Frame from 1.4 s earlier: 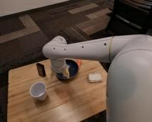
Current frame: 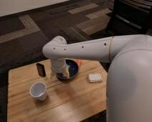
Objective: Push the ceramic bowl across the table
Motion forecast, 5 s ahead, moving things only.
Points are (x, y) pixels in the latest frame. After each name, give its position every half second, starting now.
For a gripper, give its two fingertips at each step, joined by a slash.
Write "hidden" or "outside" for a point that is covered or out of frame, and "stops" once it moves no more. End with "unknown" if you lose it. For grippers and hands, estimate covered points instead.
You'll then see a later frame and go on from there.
dark blue ceramic bowl: (67, 70) (67, 70) (67, 70) (67, 70) (67, 70) (67, 70) (67, 70) (67, 70) (67, 66) (67, 56) (67, 56)
robot's right gripper: (53, 80)/(68, 78) (53, 80)/(68, 78) (53, 80)/(68, 78) (53, 80)/(68, 78) (55, 82)/(69, 80) (58, 83)/(72, 81) (62, 87)/(75, 84) (64, 87)/(77, 84) (65, 79)/(77, 75) (67, 62)/(76, 56) (62, 66)/(73, 61)

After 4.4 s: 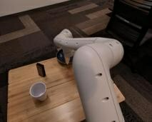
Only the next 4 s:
robot's right gripper: (67, 64)/(77, 58) (62, 66)/(73, 60) (63, 70)/(74, 65) (65, 72)/(76, 68) (67, 67)/(77, 62) (62, 55)/(71, 49) (57, 58)/(67, 53) stops

